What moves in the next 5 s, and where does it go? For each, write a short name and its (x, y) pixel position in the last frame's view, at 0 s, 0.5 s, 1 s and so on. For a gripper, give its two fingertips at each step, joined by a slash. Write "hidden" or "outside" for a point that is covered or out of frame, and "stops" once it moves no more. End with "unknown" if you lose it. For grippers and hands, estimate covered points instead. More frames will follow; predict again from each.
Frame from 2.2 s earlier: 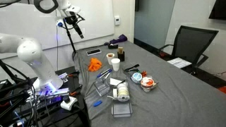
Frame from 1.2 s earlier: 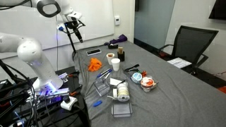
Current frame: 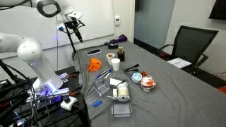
gripper: (82, 42)/(79, 37) (82, 42)/(79, 37) (83, 41)/(80, 36) (85, 45)/(82, 40) (90, 49)/(88, 44) (91, 49)/(88, 44) (92, 51)/(89, 46) (92, 56)/(90, 51) (92, 61)/(90, 56) (93, 63)/(90, 58) (93, 63)/(90, 58)

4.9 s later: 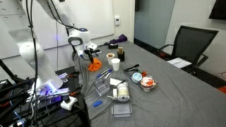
orange rubber gloves: (95, 65) (95, 64) (95, 64) (94, 64) (94, 65) (95, 65) (95, 66) (94, 65) (94, 63) (94, 59) (94, 57)
gripper: (93, 63)/(90, 58) (93, 66)/(91, 61) (94, 63)/(93, 58) (95, 65)/(93, 59) (94, 67)/(93, 63) (95, 67)/(95, 66) (94, 67)/(94, 67) (95, 65)/(95, 65) (95, 63)/(94, 62) (94, 59)/(94, 59) (95, 57)/(95, 57)

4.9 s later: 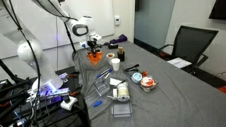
orange rubber gloves: (94, 58) (95, 56) (96, 56) (97, 56) (104, 57) (109, 57) (111, 58) (115, 64) (118, 76) (120, 89) (120, 96)
gripper: (95, 57)/(95, 57) (96, 55)/(95, 55) (96, 56)/(96, 55) (97, 56)/(96, 55) (104, 57)/(104, 57) (111, 56)/(111, 56) (112, 57)/(111, 57) (115, 62)/(115, 62) (119, 75)/(119, 75) (120, 88)/(120, 88) (120, 95)/(120, 95)

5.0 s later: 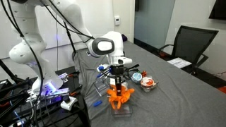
orange rubber gloves: (120, 96) (121, 100) (121, 101) (120, 106) (118, 110) (119, 108) (121, 107) (122, 106) (123, 105) stops
clear square plastic container: (121, 108) (121, 108) (121, 108) (121, 108) (121, 108) (121, 108) (122, 108) (123, 106) (124, 105) stops
gripper: (120, 95)/(120, 95) (120, 99)/(120, 99) (121, 100)/(121, 100) (119, 105)/(119, 104) (116, 110)/(116, 109) (117, 106)/(117, 106) (122, 105)/(122, 105) (124, 108)/(124, 103) (125, 108)/(125, 100) (127, 108)/(126, 100) (127, 106)/(125, 98)

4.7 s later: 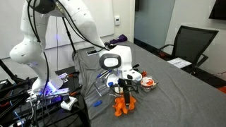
gripper: (128, 108)/(126, 100) (124, 103)/(123, 94) (122, 102)/(121, 92) (123, 100)/(122, 91) (123, 97)/(121, 87) (123, 95)/(122, 89) (123, 93)/(123, 92) (123, 93)/(123, 93) (122, 95)/(122, 94) (122, 98)/(122, 98) (123, 103)/(123, 103)

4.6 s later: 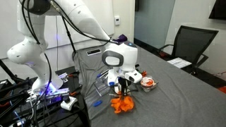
orange rubber gloves: (123, 104) (123, 104) (124, 105) (125, 106) (126, 108) stops
gripper: (123, 99)/(122, 99) (124, 104)/(124, 104) (125, 106)/(125, 106) (128, 110)/(128, 110) (129, 113)/(129, 113) (129, 112)/(129, 112) (131, 109)/(131, 109) (131, 102)/(131, 102) (128, 94)/(128, 94) (124, 94)/(123, 94) (119, 101)/(117, 97)

